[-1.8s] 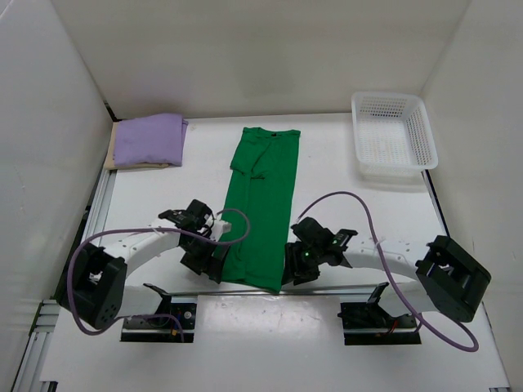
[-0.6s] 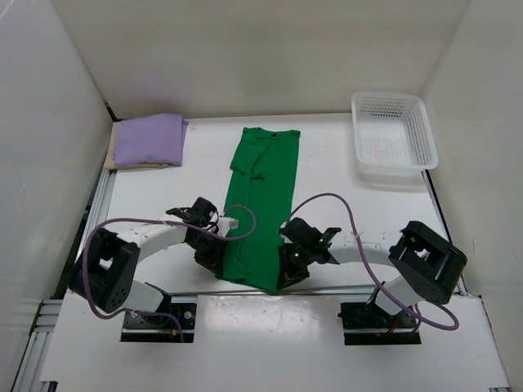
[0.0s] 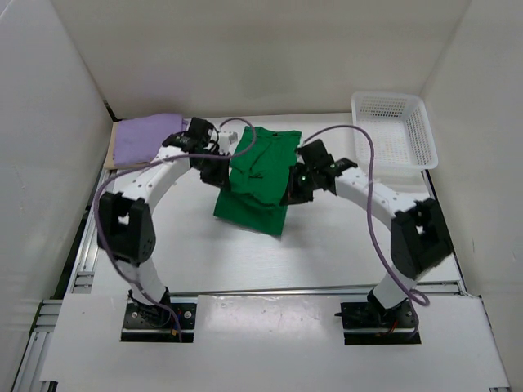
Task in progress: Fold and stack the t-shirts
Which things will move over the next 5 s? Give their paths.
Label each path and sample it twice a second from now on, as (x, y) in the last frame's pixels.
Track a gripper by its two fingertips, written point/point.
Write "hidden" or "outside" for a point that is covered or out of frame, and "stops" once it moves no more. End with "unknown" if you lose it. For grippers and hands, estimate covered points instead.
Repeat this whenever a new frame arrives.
robot's left gripper: (230, 190)/(230, 190) (233, 184)/(233, 184) (219, 167)/(236, 170) (209, 188)/(222, 189) (211, 204)/(224, 206) (214, 205)/(225, 208) (224, 185)/(236, 189) (244, 188)/(250, 191) (242, 161)/(255, 167) (202, 152)/(222, 157) (209, 211)/(226, 214)
robot's right gripper: (281, 203)/(281, 203) (289, 186)/(289, 186) (288, 175)/(297, 179) (265, 189)/(265, 189) (258, 193)/(258, 193) (264, 165)/(264, 165) (279, 165)/(279, 165) (278, 215)/(278, 215) (278, 222)/(278, 222) (278, 213)/(287, 217) (273, 221)/(283, 226)

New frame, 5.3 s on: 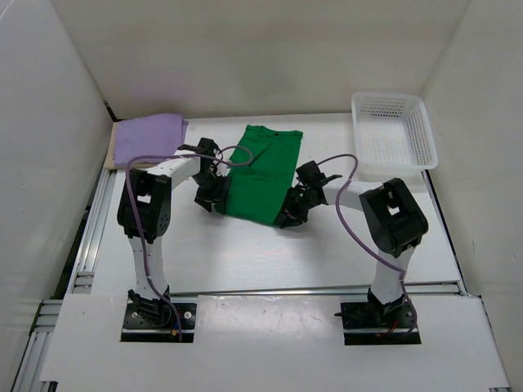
green t-shirt: (260, 178) (261, 177) (257, 209) stops
robot's left gripper: (212, 211)/(225, 213) (221, 213)/(221, 213) (210, 244)/(210, 244) (214, 218)/(214, 218) (218, 193)/(218, 193) (226, 188)/(226, 188) (202, 170)/(221, 173) (231, 183)/(231, 183) (227, 181)/(234, 182) (213, 173)/(231, 177) (221, 213)/(230, 216)
robot's right gripper: (274, 222)/(280, 226) (280, 223)/(280, 223) (292, 244)/(292, 244) (301, 240)/(301, 240) (301, 208)/(301, 208) (303, 194)/(303, 194) (306, 171)/(311, 173) (277, 191)/(277, 191) (287, 178)/(287, 178) (298, 173)/(298, 173) (276, 224)/(276, 224)

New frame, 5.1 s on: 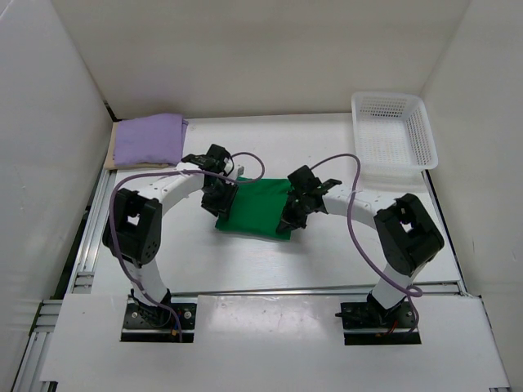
green t-shirt: (256, 209) (257, 210) (257, 210) (257, 210) (257, 210) (253, 204) (215, 158) (194, 140) (173, 134) (157, 136) (146, 137)
robot's left gripper: (219, 215)/(228, 219) (214, 226)/(223, 229) (211, 214)/(229, 220) (215, 214)/(234, 212) (235, 222)/(244, 216) (231, 214)/(233, 214) (196, 162)/(198, 162) (168, 138)/(170, 139) (140, 126)/(142, 126) (106, 135)/(128, 133) (99, 144)/(125, 142)
robot's right gripper: (277, 229)/(277, 229) (281, 235)/(281, 235) (283, 234)/(283, 234) (280, 217)/(289, 220) (282, 222)/(288, 224) (283, 221)/(290, 224) (308, 210)/(316, 213) (313, 212)/(321, 215) (314, 216)/(322, 219) (314, 215)/(322, 218) (318, 212)/(329, 216)

